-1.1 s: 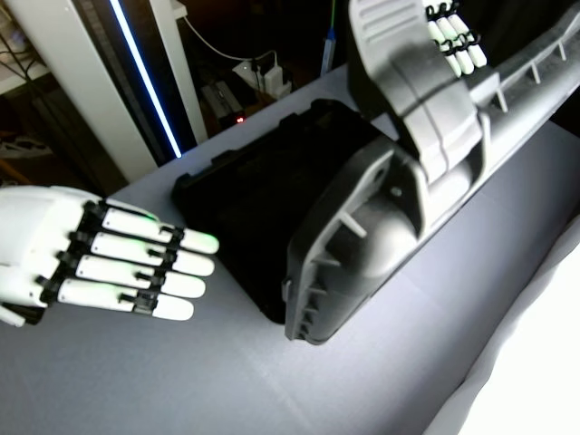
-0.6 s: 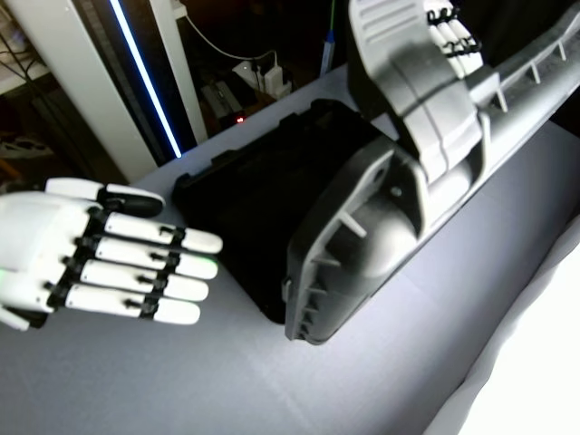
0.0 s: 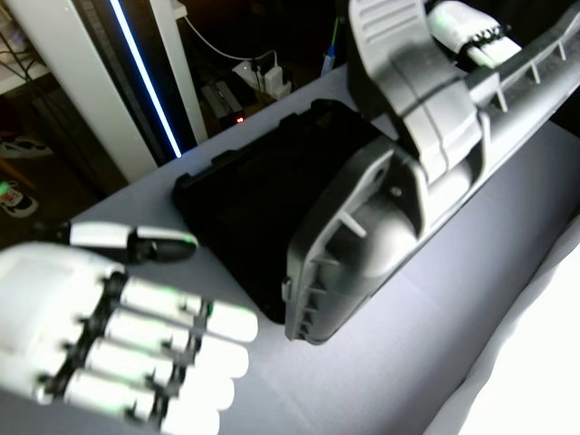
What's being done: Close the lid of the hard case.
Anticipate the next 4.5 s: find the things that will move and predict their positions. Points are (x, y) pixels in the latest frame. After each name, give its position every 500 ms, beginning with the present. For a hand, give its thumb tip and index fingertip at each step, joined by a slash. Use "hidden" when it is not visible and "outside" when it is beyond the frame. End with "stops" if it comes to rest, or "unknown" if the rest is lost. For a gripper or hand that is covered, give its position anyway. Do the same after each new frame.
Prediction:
black hard case lid: (420, 176) (419, 176) (417, 174) (394, 160) (349, 134) (326, 146) (304, 158) (294, 174) (298, 194) (298, 194)
left robot hand: (198, 244)/(256, 327) (236, 268)/(320, 366) (269, 270)/(384, 365) (284, 251)/(410, 333) (252, 216)/(382, 264) (226, 205)/(342, 239) (199, 195)/(302, 214) (177, 199)/(266, 221) (173, 208)/(244, 241) (189, 193)/(254, 217)
right robot hand: (428, 92)/(503, 80) (443, 107)/(525, 110) (457, 118)/(549, 132) (462, 111)/(553, 125) (456, 89)/(530, 106) (426, 77)/(496, 100) (397, 65)/(462, 95) (376, 68)/(439, 90) (377, 80)/(448, 83) (375, 81)/(456, 69)

